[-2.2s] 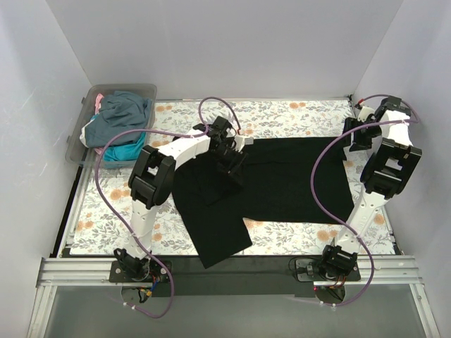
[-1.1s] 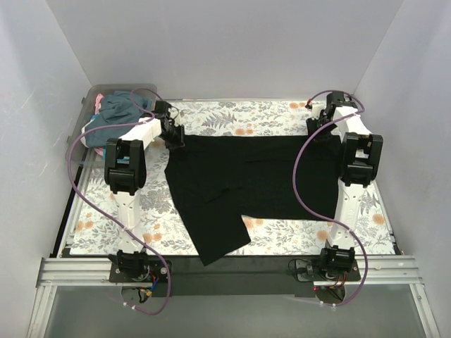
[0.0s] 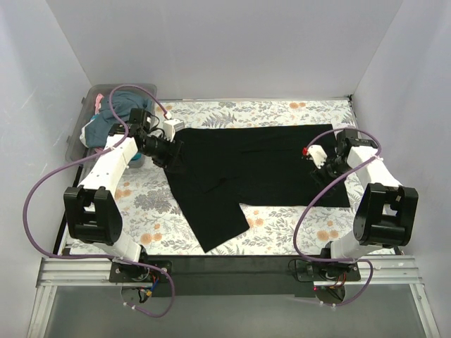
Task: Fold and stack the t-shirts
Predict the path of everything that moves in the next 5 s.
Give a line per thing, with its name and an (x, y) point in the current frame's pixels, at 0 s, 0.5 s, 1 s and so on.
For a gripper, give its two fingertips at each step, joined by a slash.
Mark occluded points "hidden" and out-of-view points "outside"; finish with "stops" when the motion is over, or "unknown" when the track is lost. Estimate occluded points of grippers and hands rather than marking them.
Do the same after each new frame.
black t-shirt: (249, 176) (249, 176) (249, 176) (249, 176) (249, 176) (248, 176) (247, 175) (247, 175) (246, 178) (245, 173) (247, 160)
robot's left gripper: (177, 167)/(186, 172) (178, 174)/(187, 180) (181, 172)/(189, 177) (181, 171)/(190, 177) (180, 174)/(188, 179) (180, 185)/(186, 190) (187, 199)/(191, 205) (188, 209)/(190, 214) (185, 214)/(186, 215) (184, 183)/(185, 184) (184, 160)/(185, 161)
robot's right gripper: (321, 195)/(329, 186) (339, 202)/(346, 193) (347, 204)/(354, 195) (346, 209)/(352, 199) (346, 211)/(349, 205) (348, 192)/(348, 192) (346, 192)/(346, 192) (345, 192)/(345, 192) (346, 193)/(346, 193) (352, 175)/(352, 175) (347, 158)/(347, 158)

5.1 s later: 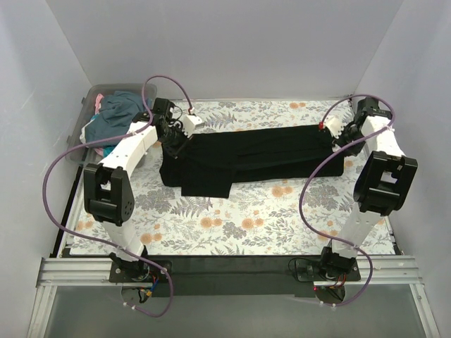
black t-shirt: (247, 157) (246, 154) (246, 154) (246, 154) (246, 154) (246, 154) (249, 159) (256, 170) stops
robot's left gripper: (184, 157)/(185, 158) (183, 150)/(183, 151) (183, 147)/(184, 148) (180, 143)/(185, 147) (168, 158)/(176, 160) (169, 168)/(178, 170) (172, 186)/(173, 186) (166, 192)/(174, 194) (181, 208)/(187, 213) (187, 208)/(192, 216) (191, 204)/(197, 211)
robot's right gripper: (347, 155)/(347, 155) (338, 146)/(338, 146) (334, 145)/(334, 145) (332, 150)/(337, 141) (329, 156)/(338, 150) (328, 164)/(337, 162) (335, 170)/(335, 170) (341, 176)/(348, 174) (269, 180)/(273, 177) (236, 206)/(241, 202) (231, 203)/(236, 200)

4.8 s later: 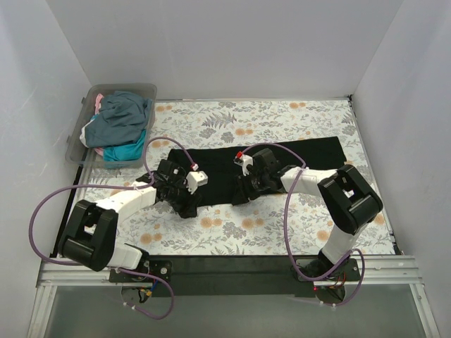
robot's left gripper: (190, 206)/(196, 215) (195, 203)/(196, 204) (195, 202)/(195, 203) (193, 173)/(194, 173) (193, 157)/(194, 157) (194, 147)/(194, 147) (196, 139)/(197, 139) (196, 145)/(197, 146) (192, 158)/(193, 158) (189, 174)/(190, 174) (186, 164)/(193, 168)
robot's right gripper: (232, 203)/(237, 200) (233, 202)/(233, 202) (229, 194)/(229, 194) (227, 177)/(227, 177) (227, 167)/(227, 167) (229, 160)/(229, 160) (229, 161)/(229, 161) (232, 161)/(232, 161) (232, 165)/(232, 165) (233, 177)/(233, 177) (236, 167)/(239, 166)

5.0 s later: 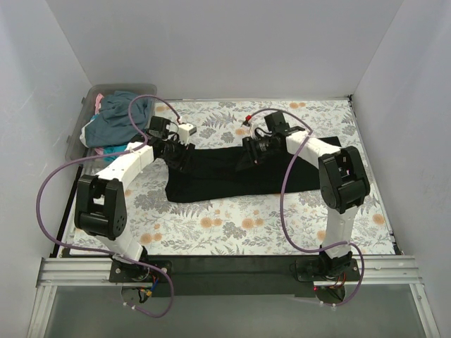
black t-shirt: (256, 170) (256, 168) (255, 165) (254, 161) (254, 162) (245, 181) (247, 176) (249, 171) (233, 182) (226, 185) (224, 186)
robot's left gripper: (185, 166)/(193, 170) (194, 165)/(199, 166) (195, 156)/(200, 157) (193, 132)/(206, 134) (190, 149)/(209, 148) (185, 160)/(206, 156) (189, 153)/(209, 152) (207, 126)/(225, 128) (201, 110)/(221, 111) (205, 133)/(219, 132) (211, 147)/(216, 146)
robot's right gripper: (236, 169)/(239, 168) (226, 170)/(227, 169) (232, 170)/(235, 170) (288, 143)/(296, 138) (296, 184)/(302, 177) (268, 219)/(271, 209) (270, 198)/(277, 188) (270, 210)/(277, 199) (249, 229)/(254, 219) (224, 191)/(227, 185) (228, 153)/(236, 150)

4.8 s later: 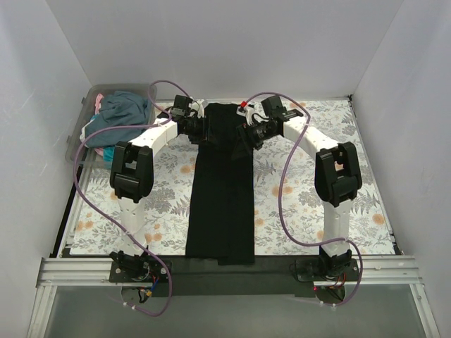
black t-shirt: (224, 186) (224, 186) (224, 179) (224, 173) stops
robot's left gripper: (210, 144)/(217, 143) (211, 156)/(215, 155) (211, 149)/(215, 148) (211, 143)/(216, 142) (191, 133)/(206, 134) (176, 187)/(181, 209) (193, 221)/(188, 241) (196, 220)/(192, 238) (199, 225)/(195, 238) (199, 225)/(195, 239) (196, 227)/(192, 241)
robot's right gripper: (231, 158)/(239, 153) (232, 152)/(238, 150) (236, 141)/(241, 141) (236, 136)/(243, 135) (241, 134)/(252, 126) (253, 221)/(252, 200) (245, 244)/(240, 226) (245, 247)/(240, 231) (242, 243)/(239, 232) (246, 247)/(243, 235) (243, 241)/(243, 241)

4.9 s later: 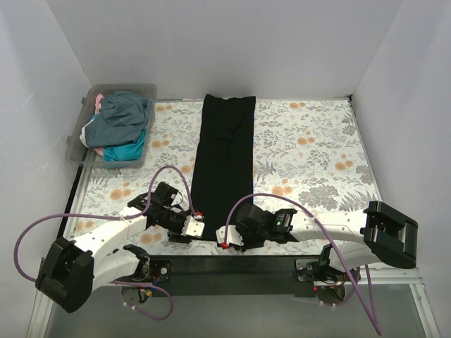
black t-shirt: (224, 173) (224, 173) (224, 175) (225, 165) (225, 155) (225, 145) (225, 144) (225, 144) (225, 145) (225, 152) (226, 163)
robot's left gripper: (197, 227)/(193, 241) (195, 232)/(192, 241) (196, 239)/(196, 240) (201, 210)/(201, 211) (203, 167)/(203, 168) (204, 143)/(204, 144) (201, 132)/(204, 144) (193, 160)/(197, 170) (198, 175)/(202, 181) (204, 200)/(205, 207) (198, 204)/(199, 218)
robot's right gripper: (244, 244)/(243, 240) (243, 241)/(243, 241) (247, 245)/(247, 245) (246, 222)/(246, 222) (245, 175)/(245, 175) (244, 148)/(244, 148) (244, 144)/(244, 137) (237, 165)/(237, 161) (237, 182)/(238, 180) (245, 196)/(246, 193) (257, 205)/(259, 195)

